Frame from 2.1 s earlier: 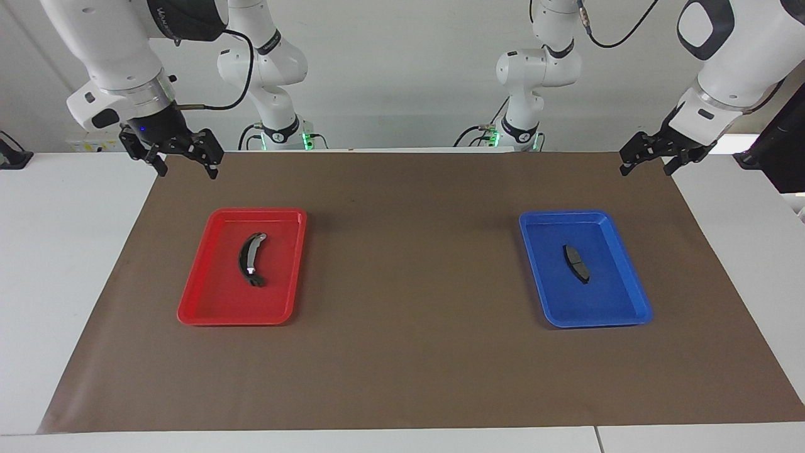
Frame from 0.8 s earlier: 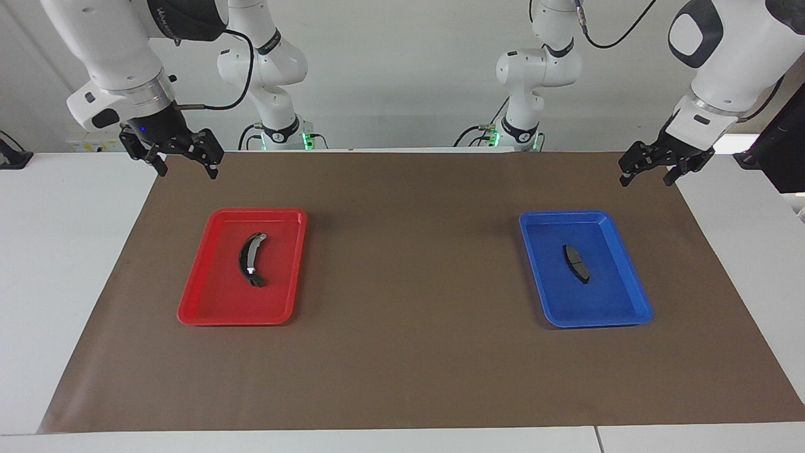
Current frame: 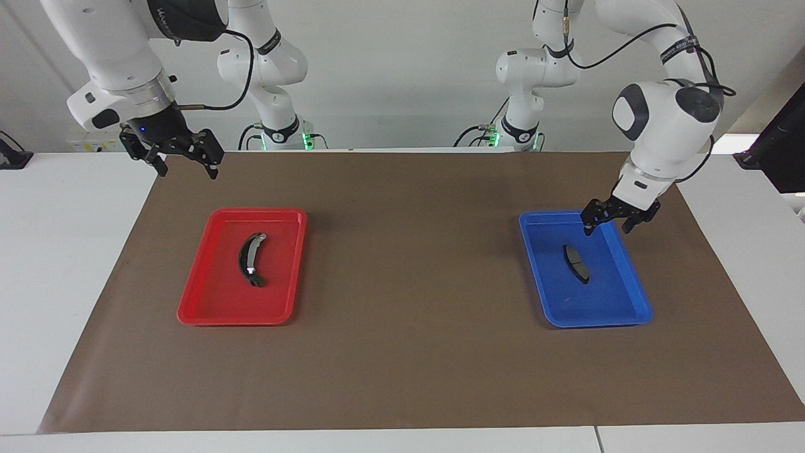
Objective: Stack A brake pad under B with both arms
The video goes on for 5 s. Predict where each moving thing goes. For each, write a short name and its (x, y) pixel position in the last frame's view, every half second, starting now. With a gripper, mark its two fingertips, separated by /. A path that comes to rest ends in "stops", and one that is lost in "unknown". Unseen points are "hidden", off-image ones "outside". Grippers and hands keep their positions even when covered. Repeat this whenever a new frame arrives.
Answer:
small dark brake pad: (576, 263) (576, 263) (576, 263) (576, 263) (576, 263) (579, 262) (582, 259) (547, 256) (482, 253) (450, 263) (432, 271)
robot's left gripper: (591, 233)/(626, 230) (571, 256)/(604, 253) (572, 266)/(603, 261) (569, 269)/(598, 265) (569, 269)/(597, 265) (574, 269)/(589, 267) (578, 265)/(592, 264) (543, 261)/(558, 261) (474, 257)/(489, 258) (427, 276)/(440, 276) (420, 276)/(450, 273)
robot's right gripper: (165, 172)/(212, 175) (165, 172)/(212, 175) (165, 172)/(212, 175) (165, 172)/(212, 175) (165, 172)/(212, 175) (165, 172)/(212, 175) (165, 172)/(212, 175) (179, 189)/(224, 191) (217, 239)/(255, 238) (226, 256)/(261, 255) (231, 258)/(262, 257)

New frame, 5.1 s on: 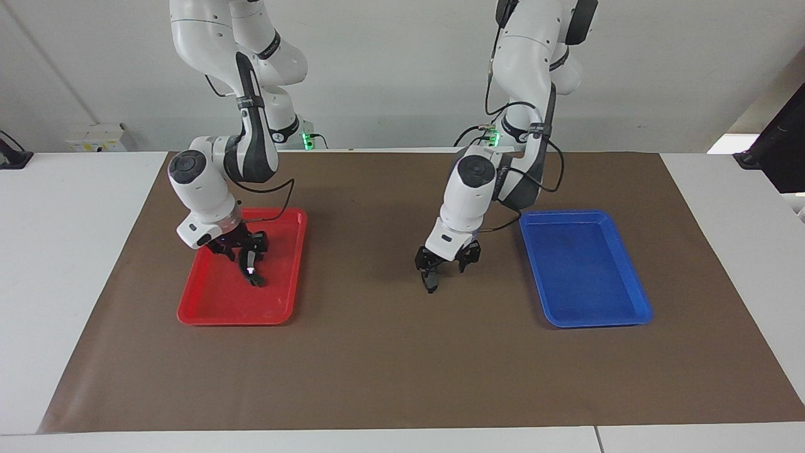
curved black and silver brake shoe: (253, 259) (253, 259) (290, 253) (374, 254) (415, 260) (425, 265) stops
robot's left gripper: (426, 276)/(459, 271) (535, 257)/(572, 257) (607, 215)/(646, 218) (626, 183)/(668, 187) (631, 173)/(674, 175) stops
robot's right gripper: (233, 259)/(261, 258) (241, 261)/(256, 261) (276, 250)/(293, 249) (364, 252)/(380, 252) (398, 258)/(414, 259) (410, 266)/(425, 266) (412, 267)/(427, 267) (412, 268)/(427, 268) (405, 267)/(435, 267) (367, 265)/(404, 269) (265, 242)/(303, 252)

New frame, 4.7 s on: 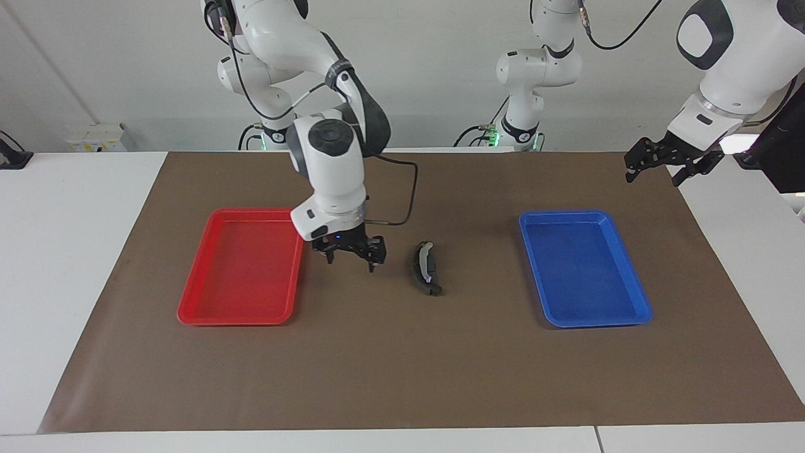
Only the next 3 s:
robot's right gripper: (331, 261)/(369, 269) (243, 231)/(282, 241) (181, 196)/(223, 204) (175, 168)/(218, 175) (169, 168)/(213, 173) (176, 167)/(221, 172) (176, 167)/(222, 170)

